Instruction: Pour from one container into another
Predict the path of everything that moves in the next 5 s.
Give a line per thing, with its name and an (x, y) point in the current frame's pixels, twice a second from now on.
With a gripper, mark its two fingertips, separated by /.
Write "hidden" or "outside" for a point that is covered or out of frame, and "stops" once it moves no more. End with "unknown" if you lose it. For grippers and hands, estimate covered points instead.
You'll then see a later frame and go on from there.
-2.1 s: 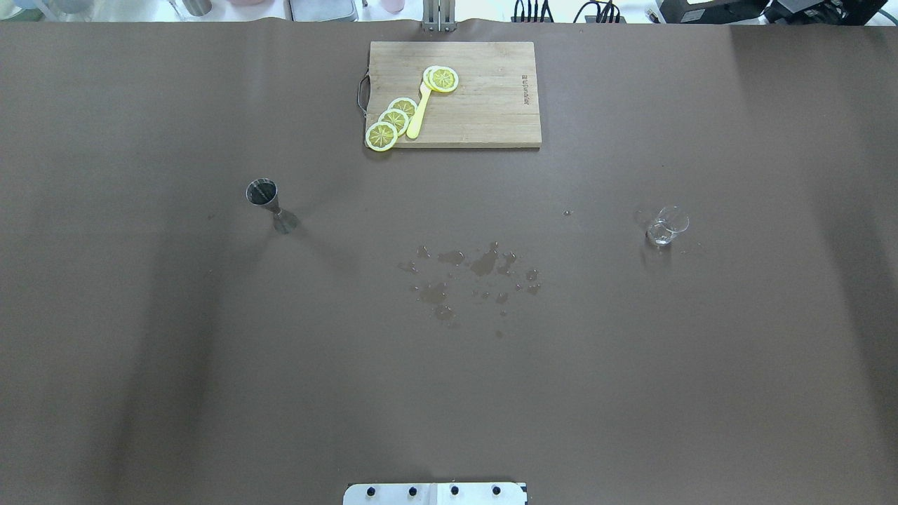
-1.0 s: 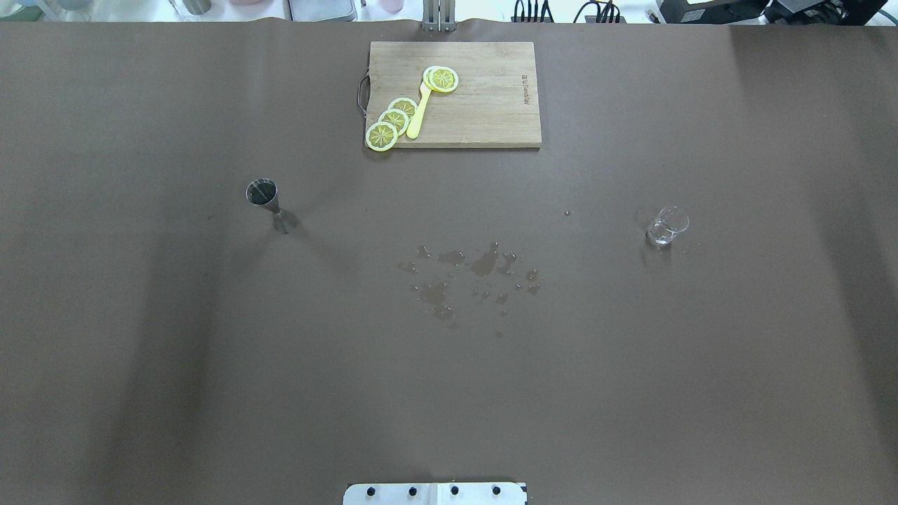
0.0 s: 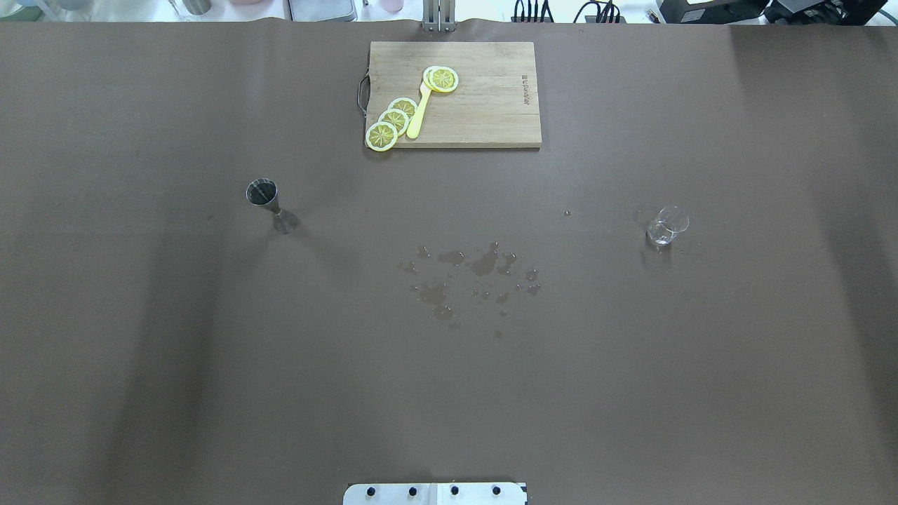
robot's left gripper: outside outside outside outside outside outside/(60, 153) (95, 206)/(160, 190) (153, 250)/(216, 236) (181, 242)/(242, 237) (209, 210)/(270, 215) (248, 223)/(304, 223)
robot's right gripper: outside outside outside (865, 195)/outside (824, 184)/(856, 153) (799, 210)/(829, 171) (781, 280)/(797, 234) (748, 318)/(750, 268) (748, 319)/(744, 272) (744, 267)/(741, 222) (730, 240)/(730, 196)

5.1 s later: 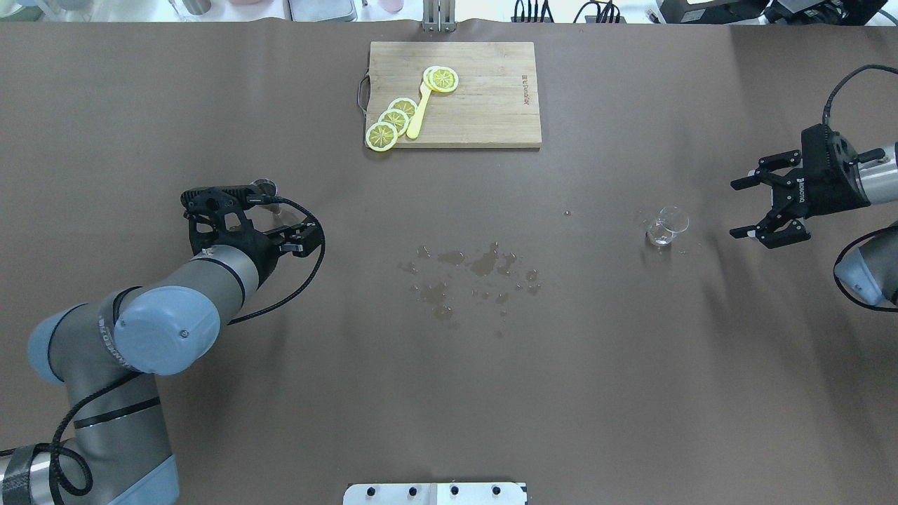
robot's left gripper: (255, 224)/(310, 222) (259, 226)/(313, 223) (246, 245)/(299, 236) (234, 229)/(287, 220) (240, 228)/(293, 219) (246, 230)/(298, 222) (245, 228)/(297, 220) (242, 221)/(294, 212) (243, 207)/(295, 199) (238, 200)/(287, 192) (247, 201)/(294, 192)
robot's right gripper: (727, 237)/(728, 193) (722, 233)/(724, 190) (717, 229)/(717, 185) (709, 228)/(707, 183) (697, 246)/(692, 202) (686, 245)/(682, 202) (674, 243)/(672, 201) (669, 246)/(666, 204) (665, 249)/(662, 207) (660, 251)/(658, 211) (656, 248)/(655, 215)

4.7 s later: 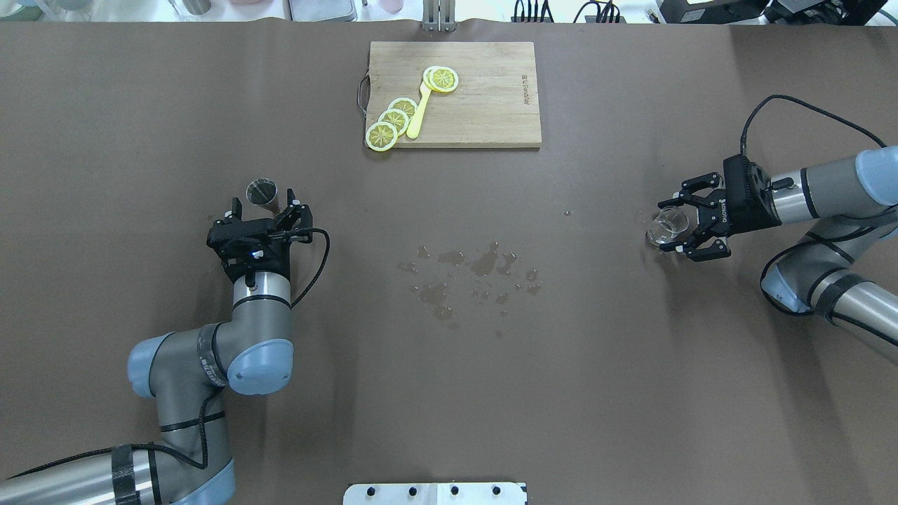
steel jigger: (269, 205) (269, 205) (269, 205) (269, 205) (269, 205) (269, 205) (269, 205) (267, 205) (262, 191) (254, 166) (250, 147)
small clear glass measuring cup: (666, 226) (666, 226) (667, 225) (671, 211) (672, 181) (680, 148) (694, 126) (701, 121) (704, 116) (701, 112) (695, 111)
robot's left gripper: (241, 200)/(290, 192) (249, 203)/(296, 193) (254, 214)/(299, 205) (255, 213)/(295, 205) (254, 208)/(291, 201) (256, 203)/(285, 197) (257, 199)/(285, 193) (259, 199)/(284, 193) (264, 191)/(277, 188) (257, 165)/(269, 162) (248, 146)/(261, 143)
robot's right gripper: (658, 250)/(656, 212) (656, 247)/(654, 216) (655, 242)/(654, 219) (655, 229)/(656, 206) (653, 206)/(656, 182) (660, 169)/(663, 144) (674, 151)/(678, 125) (680, 150)/(684, 124) (687, 144)/(692, 119) (679, 141)/(684, 116) (675, 141)/(681, 115)

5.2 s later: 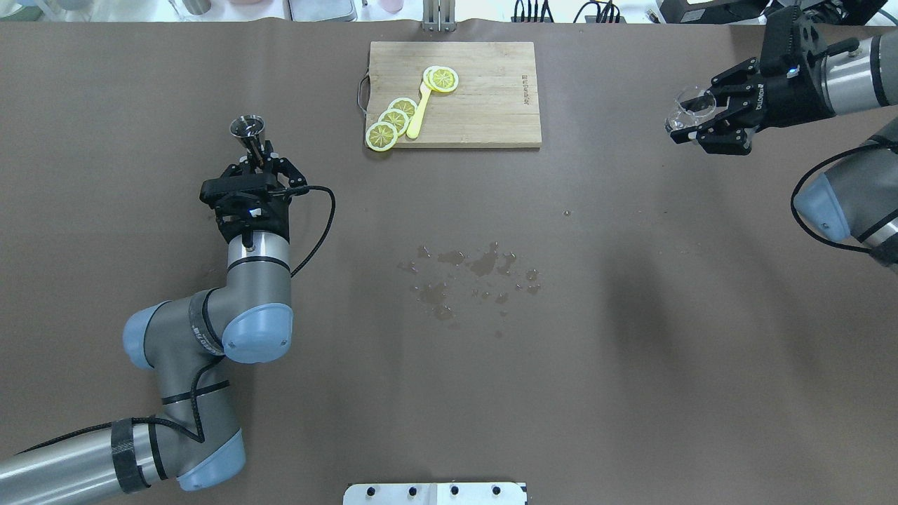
steel jigger: (255, 144) (300, 142) (356, 159) (411, 179) (459, 199) (480, 209) (488, 216) (498, 221) (513, 231) (520, 237) (522, 238)
small clear glass measuring cup: (692, 112) (683, 119) (672, 126) (663, 127) (656, 129) (645, 154) (629, 185) (608, 215) (593, 220) stops
robot's left gripper: (256, 145)/(269, 143) (296, 141)/(310, 142) (355, 162)/(368, 166) (411, 182)/(423, 188) (464, 202)/(475, 210) (485, 211)/(496, 220) (491, 216)/(502, 225) (501, 219)/(512, 228) (517, 232)/(527, 241) (523, 237)/(533, 247) (524, 239)/(535, 249)
robot's right gripper: (671, 141)/(677, 116) (662, 146)/(669, 121) (653, 156)/(658, 131) (643, 157)/(647, 131) (642, 159)/(647, 129) (630, 191)/(634, 159) (625, 227)/(627, 193) (609, 249)/(611, 214) (596, 248)/(597, 213) (594, 246)/(596, 210) (592, 242)/(594, 206)

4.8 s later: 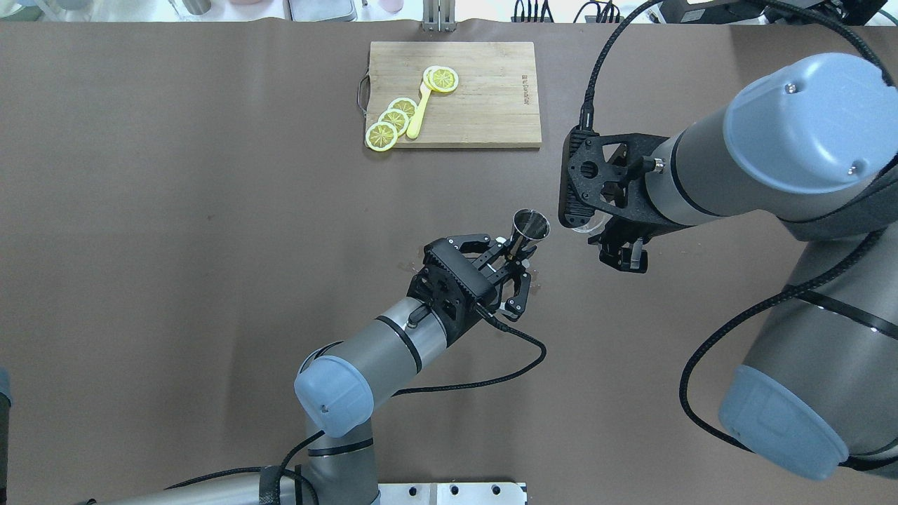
small clear glass measuring cup: (589, 217) (587, 219) (584, 221) (580, 227) (576, 231) (560, 226) stops
robot's right gripper: (593, 243)/(595, 207) (589, 242)/(591, 206) (595, 251)/(597, 214) (599, 258)/(599, 220) (603, 261)/(601, 223) (582, 251)/(579, 214) (587, 250)/(583, 213) (596, 246)/(589, 209) (587, 241)/(578, 205) (598, 243)/(587, 207) (601, 243)/(590, 207)

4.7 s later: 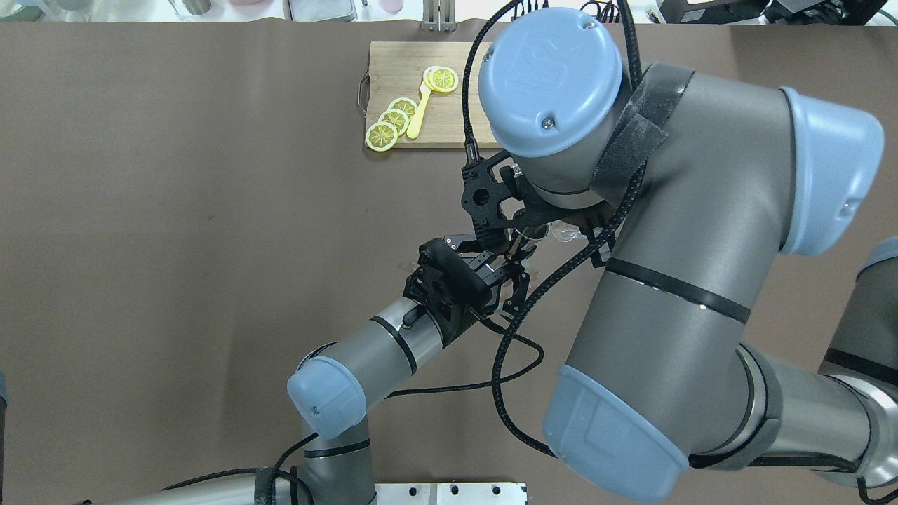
steel jigger: (521, 237) (521, 236) (521, 236) (521, 236) (521, 236) (521, 236) (521, 236) (521, 235) (517, 229) (491, 201) (401, 116)
small clear glass measuring cup: (561, 224) (554, 222) (547, 219) hidden hidden hidden hidden (585, 200) (640, 173) (686, 147) (708, 129)
robot's left gripper: (524, 238)/(535, 248) (524, 238)/(535, 248) (524, 237)/(535, 247) (524, 237)/(535, 247) (524, 236)/(535, 247) (524, 236)/(535, 246) (524, 236)/(535, 246) (524, 234)/(535, 244) (523, 232)/(534, 242) (500, 203)/(511, 213) (400, 100)/(413, 108)
robot's right gripper: (600, 243)/(589, 207) (600, 243)/(589, 207) (581, 234)/(570, 199) (580, 233)/(569, 198) (583, 230)/(572, 195) (586, 229)/(573, 194) (588, 227)/(575, 191) (623, 232)/(611, 194) (660, 204)/(652, 167) (694, 187)/(686, 152) (705, 161)/(699, 131)

